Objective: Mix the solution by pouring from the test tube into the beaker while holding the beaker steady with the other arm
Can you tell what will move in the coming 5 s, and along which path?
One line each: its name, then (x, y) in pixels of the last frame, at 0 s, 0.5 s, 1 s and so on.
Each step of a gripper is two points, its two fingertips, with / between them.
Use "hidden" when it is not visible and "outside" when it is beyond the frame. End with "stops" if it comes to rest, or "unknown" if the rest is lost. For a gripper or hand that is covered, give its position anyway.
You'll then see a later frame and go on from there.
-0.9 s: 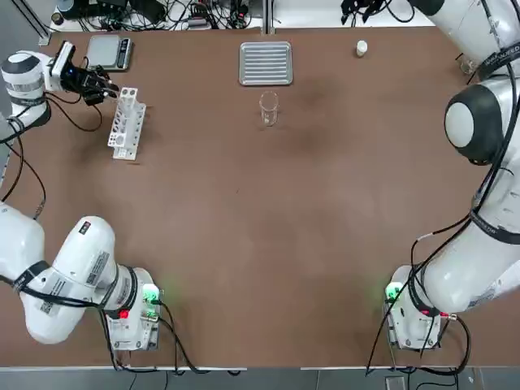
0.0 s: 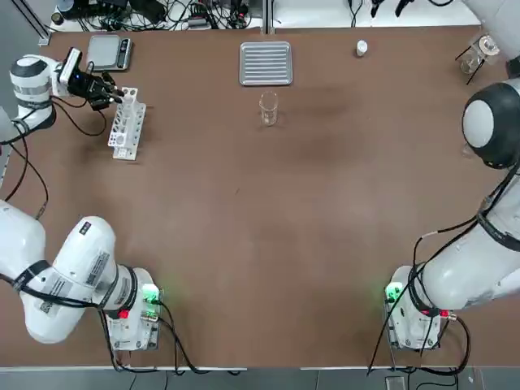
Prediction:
left gripper: (124, 94)/(122, 102) (126, 97)/(123, 106) (125, 98)/(123, 106) (126, 99)/(123, 107) (127, 100)/(125, 108) (127, 100)/(125, 108) (127, 101)/(125, 109) (127, 96)/(123, 110) (125, 87)/(119, 111) (109, 69)/(101, 95) (93, 48)/(82, 75)
right gripper: (373, 17)/(397, 16) (379, 11)/(404, 11) (395, 7)/(422, 7) (404, 18)/(431, 17) (419, 29)/(448, 30) (426, 22)/(456, 22) (433, 14)/(465, 13) (436, 10)/(469, 9) stops

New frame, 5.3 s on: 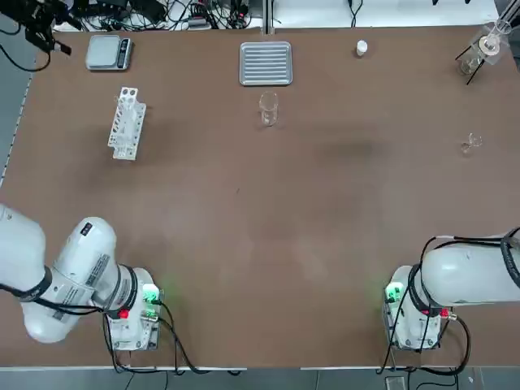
left gripper: (81, 27)/(71, 53) (87, 8)/(77, 30) outside outside outside outside outside outside outside outside outside

